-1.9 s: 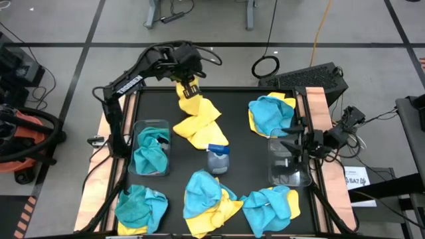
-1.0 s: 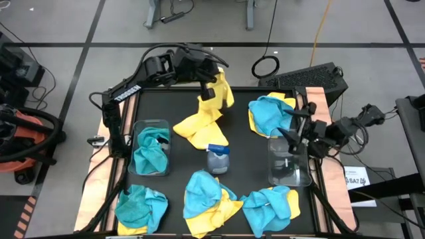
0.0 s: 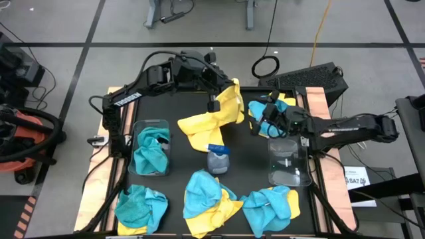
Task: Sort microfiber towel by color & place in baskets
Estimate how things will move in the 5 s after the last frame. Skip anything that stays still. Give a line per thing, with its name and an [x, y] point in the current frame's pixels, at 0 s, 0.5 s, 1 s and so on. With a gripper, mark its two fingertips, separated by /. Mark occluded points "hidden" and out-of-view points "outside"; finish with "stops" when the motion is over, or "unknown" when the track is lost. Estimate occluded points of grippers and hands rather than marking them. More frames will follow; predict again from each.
yellow microfiber towel: [230, 103] [229, 103] [235, 103] [245, 103] [255, 104] [280, 121] [296, 135] [294, 149] [292, 153] [290, 154] [289, 158]
robot's left gripper: [235, 84]/[235, 84] [236, 88]/[236, 88] [231, 94]/[231, 94] [213, 93]/[213, 93] [208, 89]/[209, 96] [207, 87]/[210, 99] [202, 90]/[204, 102] [202, 90]/[204, 102] [204, 90]/[206, 102] stops
robot's right gripper: [240, 110]/[247, 97] [227, 109]/[233, 95] [222, 103]/[224, 100] [240, 94]/[240, 94] [262, 94]/[262, 94] [280, 114]/[280, 114] [297, 126]/[297, 126] [287, 144]/[287, 144] [283, 149]/[283, 149] [277, 153]/[277, 153] [274, 157]/[274, 157]

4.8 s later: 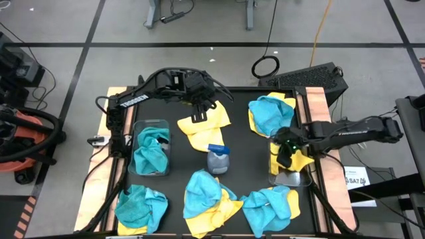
yellow microfiber towel: [205, 127] [205, 127] [205, 127] [205, 127] [205, 127] [205, 127] [205, 127] [205, 127] [205, 123] [204, 118] [204, 108]
robot's left gripper: [205, 93]/[207, 105] [205, 93]/[207, 105] [205, 94]/[207, 105] [205, 94]/[207, 105] [203, 100]/[204, 110] [202, 99]/[204, 109] [197, 111]/[199, 119] [200, 119]/[201, 127] [198, 119]/[198, 120] [199, 109]/[199, 109] [200, 91]/[200, 91]
robot's right gripper: [276, 155]/[276, 155] [276, 159]/[276, 157] [273, 161]/[275, 154] [282, 155]/[285, 147] [278, 151]/[280, 143] [276, 154]/[278, 146] [275, 157]/[276, 148] [272, 155]/[273, 146] [270, 154]/[271, 145] [261, 148]/[264, 139] [250, 137]/[254, 127]

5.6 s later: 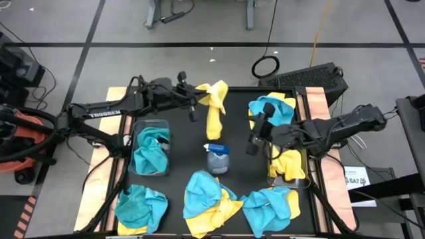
yellow microfiber towel: [214, 106] [219, 115] [212, 123] [209, 124] [205, 126] [214, 122] [239, 120] [266, 134] [277, 147] [286, 158] [287, 160]
robot's left gripper: [210, 93]/[210, 93] [215, 104]/[215, 104] [216, 111]/[216, 111] [216, 117]/[216, 117] [220, 121]/[220, 121] [220, 117]/[220, 121] [214, 109]/[213, 122] [188, 109]/[188, 121] [186, 119]/[185, 130] [187, 126]/[186, 136] [187, 126]/[186, 137]
robot's right gripper: [236, 126]/[241, 117] [227, 119]/[233, 108] [217, 120]/[226, 103] [210, 128]/[215, 109] [210, 124]/[212, 112] [216, 115]/[216, 114] [241, 112]/[241, 112] [279, 128]/[279, 128] [292, 144]/[292, 143] [287, 153]/[287, 152] [284, 155]/[284, 155]

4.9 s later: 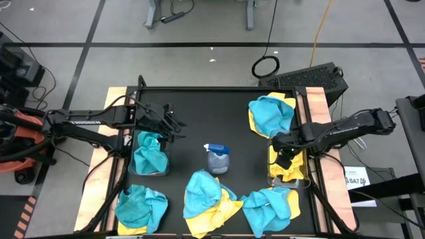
robot's left gripper: [187, 126]/[186, 137] [187, 126]/[186, 137] [187, 126]/[186, 137] [186, 126]/[186, 137] [187, 128]/[186, 139] [185, 144]/[183, 155] [185, 163]/[181, 173] [200, 182]/[195, 192] [208, 189]/[203, 200] [216, 190]/[211, 204] [220, 192]/[216, 202]
robot's right gripper: [285, 155]/[285, 154] [285, 157]/[286, 156] [286, 160]/[290, 154] [283, 157]/[287, 149] [279, 154]/[282, 146] [275, 159]/[275, 150] [274, 163]/[274, 154] [272, 166]/[271, 156] [269, 167]/[268, 157] [266, 168]/[266, 158] [265, 173]/[265, 163]

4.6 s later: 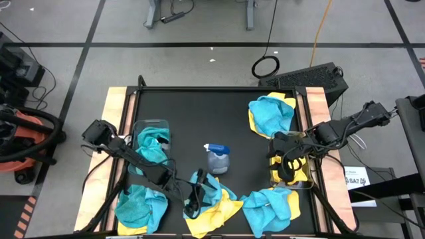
blue microfiber towel: [202, 193] [204, 193] [203, 189] [197, 177] [180, 163] [160, 150] [151, 146] [148, 153] stops
robot's left gripper: [217, 190]/[211, 205] [219, 194]/[217, 200] [216, 199]/[216, 199] [205, 179]/[205, 179] [181, 152]/[181, 152] [162, 137]/[162, 137] [157, 139]/[157, 139] [151, 144]/[151, 145] [154, 144]/[154, 144] [157, 140]/[157, 140] [160, 143]/[160, 144]

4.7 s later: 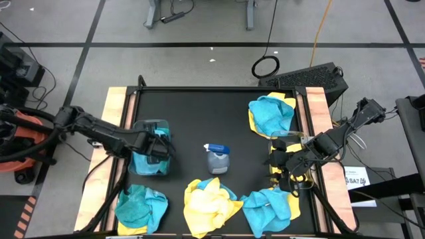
robot's left gripper: [157, 140]/[157, 141] [160, 142]/[160, 143] [157, 139]/[159, 147] [161, 132]/[163, 142] [178, 140]/[178, 152] [186, 159]/[184, 171] [192, 172]/[190, 184] [200, 180]/[198, 192] [204, 183]/[201, 195] stops
robot's right gripper: [264, 177]/[263, 166] [264, 177]/[263, 166] [264, 177]/[262, 166] [263, 178]/[261, 167] [256, 184]/[253, 172] [246, 204]/[241, 193] [236, 217]/[230, 206] [229, 221]/[223, 211] [225, 219]/[220, 209] stops

